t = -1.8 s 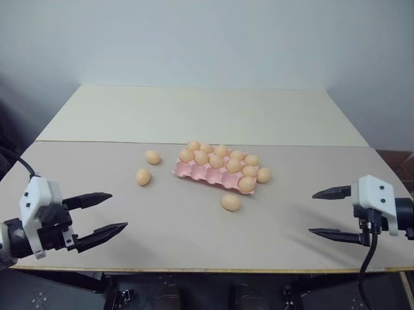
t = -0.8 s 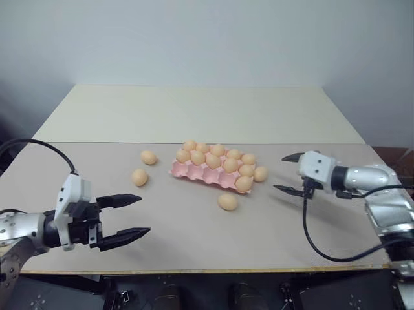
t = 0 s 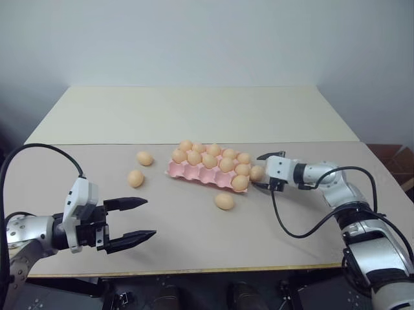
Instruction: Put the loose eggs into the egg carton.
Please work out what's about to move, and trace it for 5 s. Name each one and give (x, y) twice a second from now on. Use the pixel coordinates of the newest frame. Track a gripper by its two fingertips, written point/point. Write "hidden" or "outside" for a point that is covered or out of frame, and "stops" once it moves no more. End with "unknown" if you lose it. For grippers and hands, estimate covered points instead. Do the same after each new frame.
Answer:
light brown egg: (257, 173) (258, 173) (258, 161) (246, 150) (219, 174) (222, 178) stops
right gripper: (256, 158)/(252, 183) (256, 162)/(252, 182) (256, 152)/(252, 170) (246, 140)/(239, 159) (218, 163)/(213, 182) (231, 160)/(223, 189) (259, 175)/(253, 207) (271, 188)/(266, 221) (248, 186)/(241, 216) (226, 189)/(218, 215) (227, 191)/(218, 212)

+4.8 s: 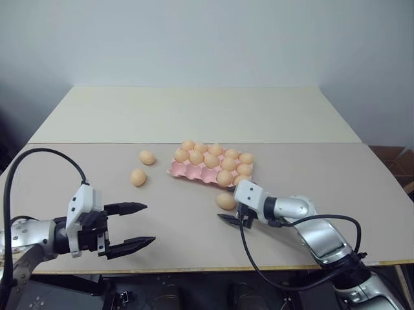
light brown egg: (226, 201) (225, 201) (213, 164) (207, 164) (206, 172) (204, 173) (209, 173) stops
light brown egg: (137, 178) (137, 178) (135, 179) (134, 179) (134, 179) (133, 179) (137, 178) (137, 178) (144, 170) (150, 162) (172, 155)
left gripper: (148, 207)/(156, 238) (148, 206)/(156, 237) (148, 203)/(157, 234) (148, 205)/(158, 235) (148, 203)/(159, 233) (100, 194)/(122, 213) (98, 174)/(125, 181) (122, 172)/(145, 177) (134, 164)/(155, 169) (147, 155)/(165, 161) (172, 148)/(188, 156)
right gripper: (226, 190)/(217, 214) (227, 193)/(219, 208) (216, 156)/(206, 169) (208, 153)/(199, 171) (208, 151)/(197, 176) (270, 177)/(262, 205) (270, 185)/(261, 213) (274, 185)/(263, 211) (278, 185)/(265, 210) (281, 185)/(267, 210) (281, 184)/(265, 208)

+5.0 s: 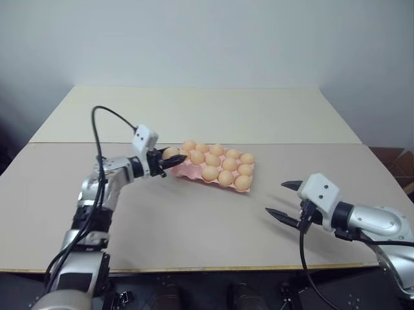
light brown egg: (171, 155) (184, 162) (190, 170) stops
light brown egg: hidden (148, 158) hidden (148, 158) (148, 158) (148, 157) (148, 157) (149, 157) (162, 154) (177, 154) (177, 167)
left gripper: (171, 147)/(187, 156) (189, 155)/(200, 166) (178, 141)/(191, 155) (108, 155)/(130, 163) (118, 157)/(141, 163) (138, 151)/(159, 156) (142, 154)/(162, 157) (144, 154)/(161, 156) (158, 148)/(173, 157) (172, 146)/(187, 156) (167, 148)/(182, 162)
right gripper: (281, 184)/(265, 208) (285, 190)/(267, 212) (286, 188)/(268, 210) (280, 189)/(264, 212) (279, 188)/(264, 212) (281, 189)/(266, 213) (286, 190)/(270, 214) (288, 189)/(272, 213) (289, 195)/(272, 217) stops

